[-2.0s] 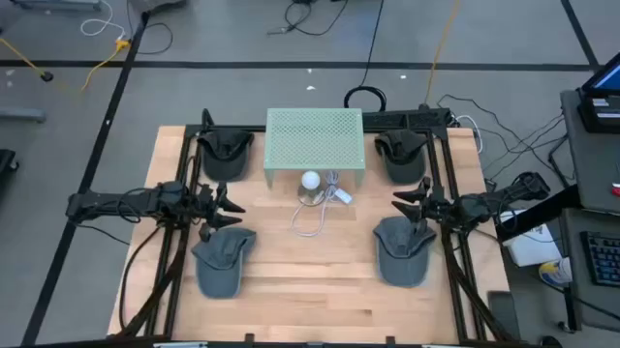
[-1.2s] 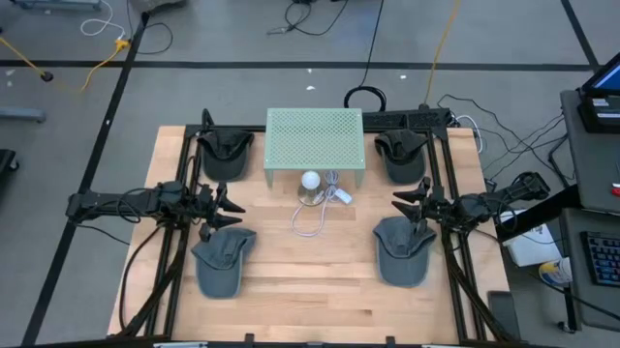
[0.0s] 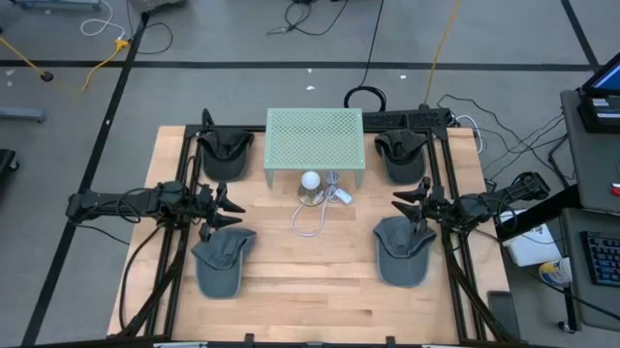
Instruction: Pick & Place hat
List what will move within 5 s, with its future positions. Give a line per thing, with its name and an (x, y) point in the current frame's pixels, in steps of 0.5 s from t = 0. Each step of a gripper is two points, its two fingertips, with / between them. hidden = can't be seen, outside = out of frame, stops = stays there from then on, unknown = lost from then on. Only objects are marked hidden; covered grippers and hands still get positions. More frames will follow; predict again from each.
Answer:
robot's right gripper: (390, 204)/(392, 197) (390, 204)/(392, 197) (390, 204)/(392, 197) (390, 204)/(392, 197) (392, 203)/(393, 195) (394, 195)/(396, 187) (399, 186)/(401, 177) (405, 191)/(407, 183) (398, 217)/(401, 211) (391, 246)/(396, 244) (380, 248)/(387, 246)

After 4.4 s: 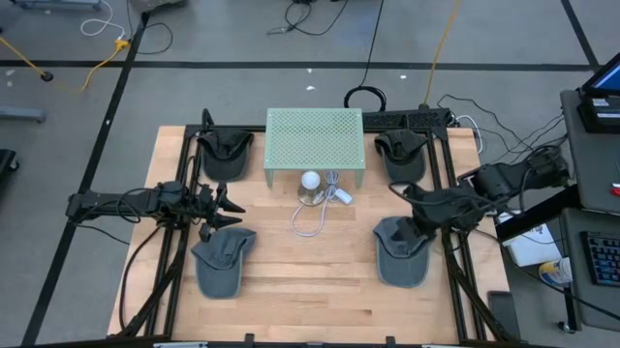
gray-blue baseball cap: (404, 250) (404, 250) (404, 250) (404, 250) (404, 250) (404, 250) (403, 250) (403, 249) (400, 247) (395, 244) (386, 234)
robot's right gripper: (392, 240)/(397, 238) (382, 248)/(389, 246) (374, 249)/(381, 248) (380, 246)/(389, 245) (382, 250)/(391, 250) (380, 256)/(389, 255) (378, 263)/(389, 262) (380, 261)/(386, 260) (383, 261)/(383, 261) (384, 260)/(385, 260) (393, 256)/(393, 256)

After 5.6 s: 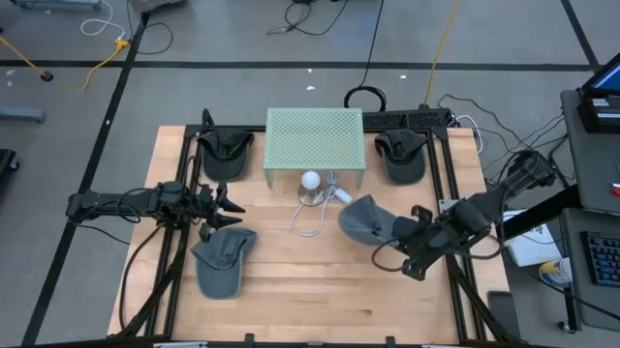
gray-blue baseball cap: (376, 223) (352, 227) (318, 227) (304, 210) (303, 197) (303, 194) (305, 197) (319, 207) (335, 210) stops
robot's left gripper: (246, 213)/(243, 222) (246, 213)/(243, 222) (246, 213)/(243, 222) (246, 213)/(243, 222) (245, 209)/(242, 218) (237, 202)/(232, 208) (231, 193)/(226, 200) (233, 182)/(226, 191) (262, 176)/(251, 192) (293, 188)/(280, 206) (309, 206)/(293, 226)
robot's right gripper: (398, 248)/(398, 248) (387, 250)/(387, 250) (362, 249)/(362, 249) (350, 237)/(350, 237) (344, 223)/(344, 223) (343, 221)/(343, 221) (345, 225)/(344, 224) (362, 233)/(362, 233) (377, 234)/(376, 234) stops

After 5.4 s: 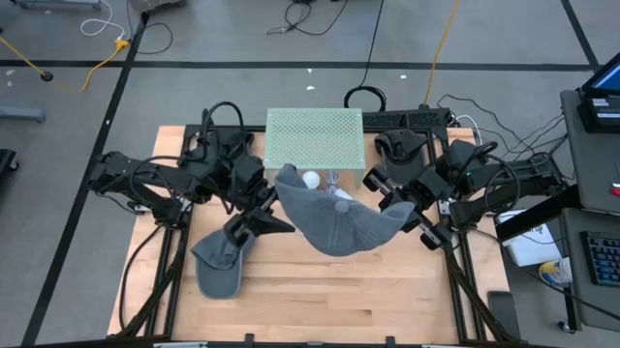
gray-blue baseball cap: (338, 215) (334, 203) (330, 190) (322, 175) (300, 147) (278, 119) (277, 113) (290, 120) (303, 128) (308, 129) (347, 106)
robot's left gripper: (310, 212)/(295, 229) (306, 215)/(302, 220) (297, 215)/(296, 216) (294, 204)/(294, 205) (285, 180)/(285, 181) (272, 153)/(272, 154) (283, 157)/(283, 157) (307, 174)/(307, 175) (309, 172)/(310, 174) (317, 179)/(319, 189) (331, 217)/(332, 232)
robot's right gripper: (379, 234)/(379, 233) (374, 226)/(374, 226) (363, 213)/(354, 203) (366, 221)/(349, 208) (349, 211)/(340, 203) (343, 181)/(340, 174) (338, 174)/(331, 167) (350, 167)/(338, 161) (344, 164)/(342, 163) (351, 158)/(351, 158) (385, 143)/(385, 143)

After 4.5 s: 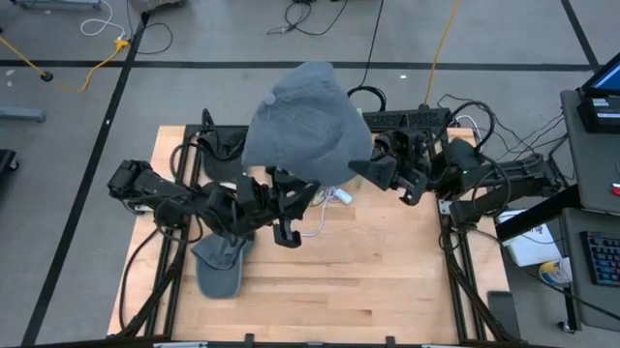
gray-blue baseball cap: (308, 129) (347, 106) (319, 118) (324, 109) (330, 101) (335, 92) (337, 106) (339, 120) (338, 129) stops
robot's left gripper: (317, 179)/(319, 189) (331, 217)/(332, 232) (321, 238)/(319, 253) (306, 232)/(304, 246) (298, 227)/(296, 241) (300, 216)/(300, 229) (302, 209)/(302, 222) (303, 205)/(303, 218) stops
robot's right gripper: (351, 158)/(351, 158) (385, 143)/(385, 143) (363, 138)/(363, 138) (369, 125)/(369, 125) (370, 101)/(370, 101) (364, 98)/(364, 98) (367, 103)/(367, 103) (365, 125)/(365, 125) (363, 131)/(363, 131) stops

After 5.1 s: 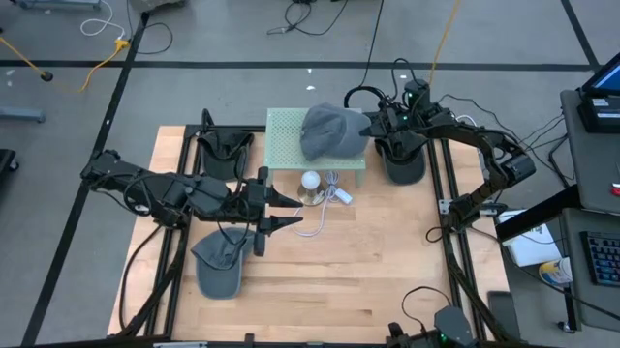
robot's right gripper: (359, 133)/(359, 133) (358, 129)/(358, 131) (359, 129)/(360, 132) (371, 125)/(372, 129) (370, 126)/(372, 129) (371, 124)/(372, 127) (371, 124)/(371, 124) (367, 126)/(367, 126) (369, 125)/(371, 130) (384, 131)/(388, 135) (398, 139)/(405, 140)

